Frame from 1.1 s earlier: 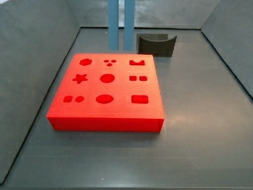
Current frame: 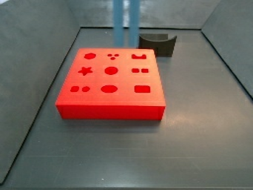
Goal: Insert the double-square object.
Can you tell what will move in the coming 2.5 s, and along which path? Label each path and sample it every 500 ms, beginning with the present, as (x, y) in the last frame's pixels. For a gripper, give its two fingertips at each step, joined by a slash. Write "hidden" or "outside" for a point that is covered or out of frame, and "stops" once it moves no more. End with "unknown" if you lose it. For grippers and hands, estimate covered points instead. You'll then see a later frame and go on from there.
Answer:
blue double-square peg: (126, 18) (138, 18) (151, 17) (163, 17) (151, 30) (143, 37)
robot gripper: outside outside outside outside (141, 20)/(165, 18) (132, 31)/(156, 29)

